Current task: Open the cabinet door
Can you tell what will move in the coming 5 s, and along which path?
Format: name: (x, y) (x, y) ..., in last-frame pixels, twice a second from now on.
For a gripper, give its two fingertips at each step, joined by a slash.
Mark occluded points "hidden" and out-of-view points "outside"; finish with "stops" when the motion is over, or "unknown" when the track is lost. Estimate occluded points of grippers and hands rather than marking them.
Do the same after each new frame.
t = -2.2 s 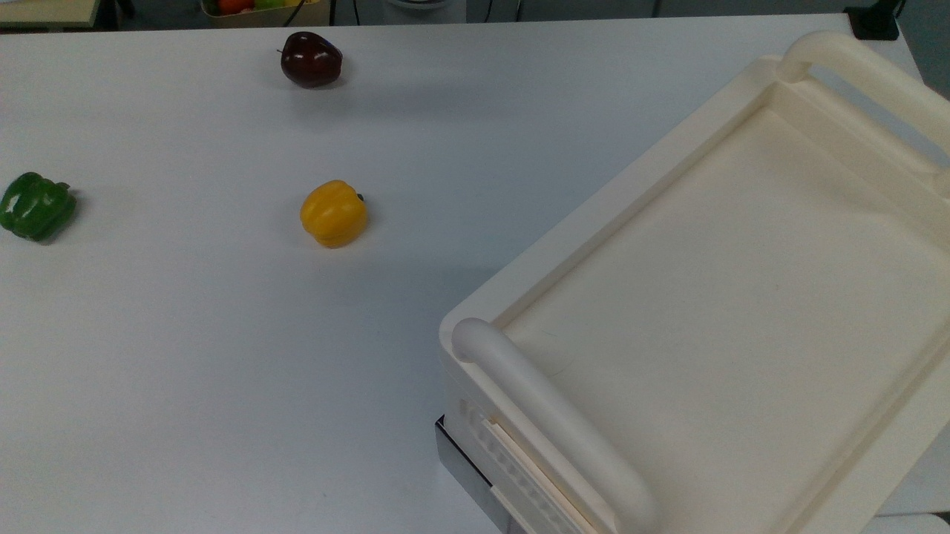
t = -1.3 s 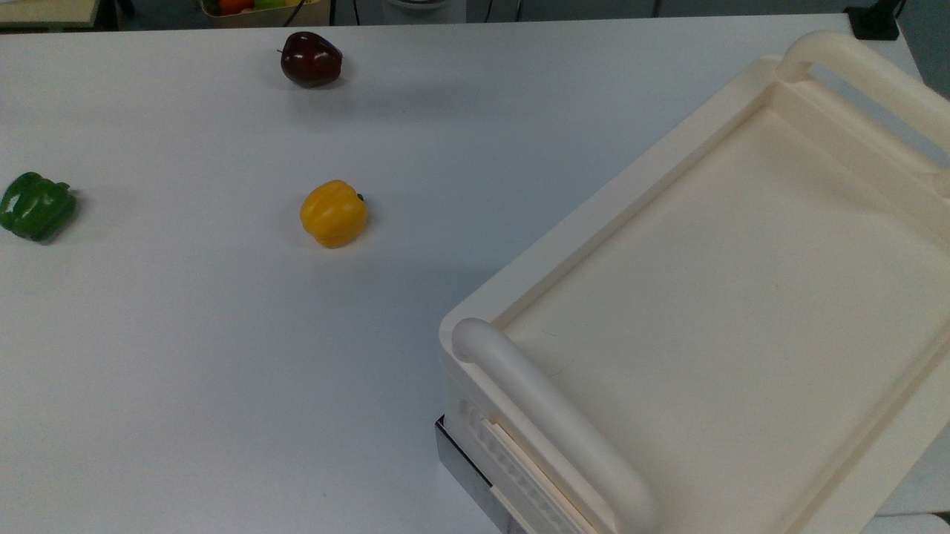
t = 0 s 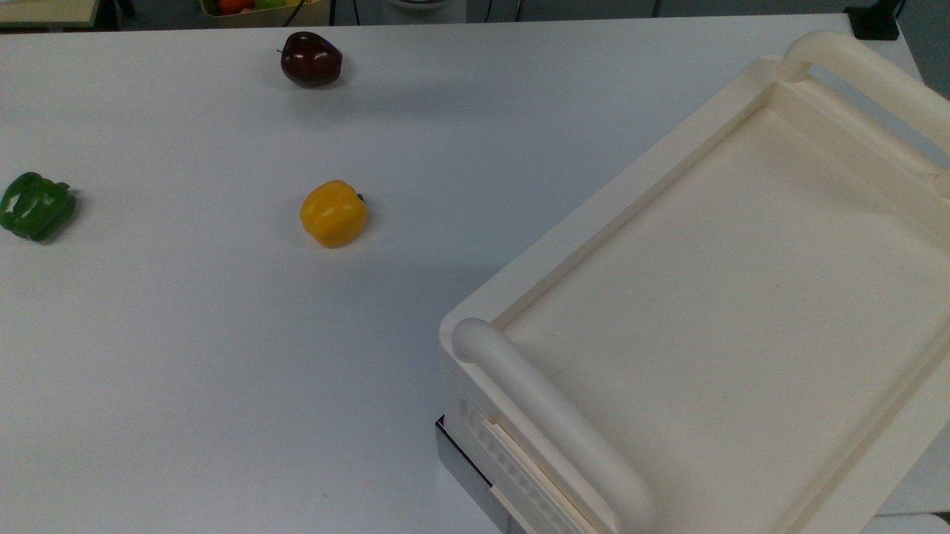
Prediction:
gripper: outside outside (298, 61)/(385, 50) (423, 118)/(509, 93) (519, 160)/(603, 129) (605, 150)/(678, 118) (635, 170)/(661, 158) (635, 181)/(662, 169) (637, 180)/(664, 168) stops

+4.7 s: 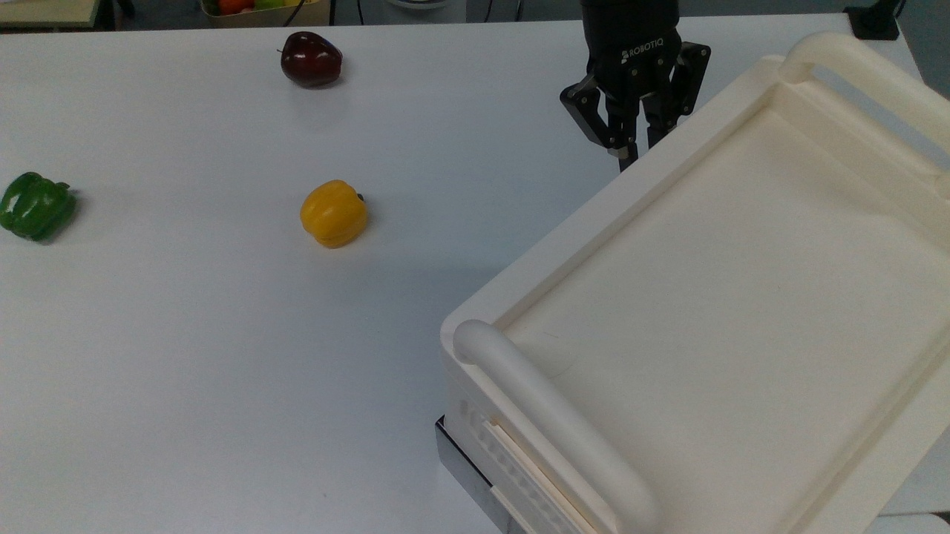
white cabinet door with copper handle: hidden hidden hidden hidden hidden hidden hidden hidden hidden (551, 212) (463, 215)
gripper: (637, 179)/(664, 167) (633, 152)/(660, 138) (635, 162)/(661, 149) (642, 183)/(667, 170) (643, 183)/(668, 170) (659, 180)/(685, 167) (662, 181)/(686, 168) (667, 183)/(679, 178) (659, 177)/(670, 171) (588, 136)/(600, 130) (390, 103)/(429, 93)

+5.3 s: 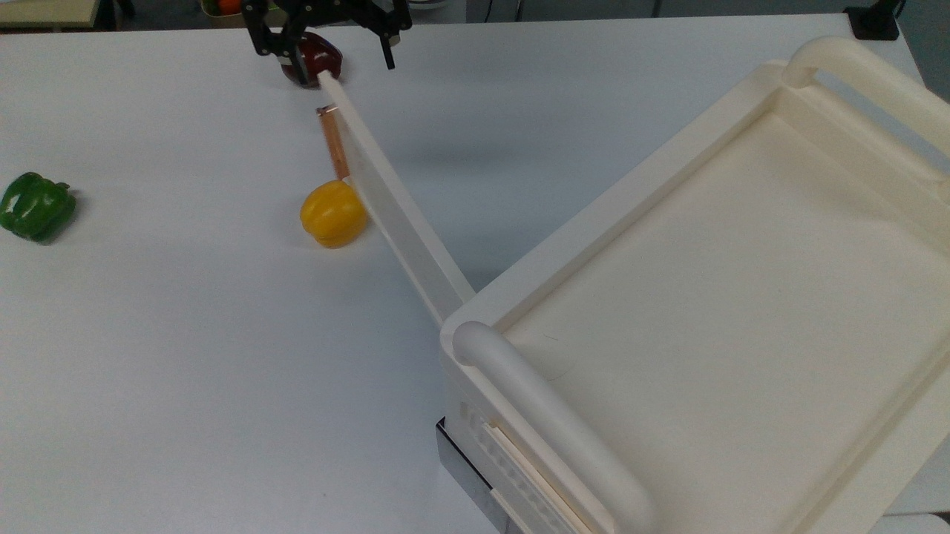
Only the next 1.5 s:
white cabinet door with copper handle: (401, 217) (343, 260) (330, 274) (334, 270)
gripper: (304, 79)/(383, 64) (233, 24)/(315, 21) stops

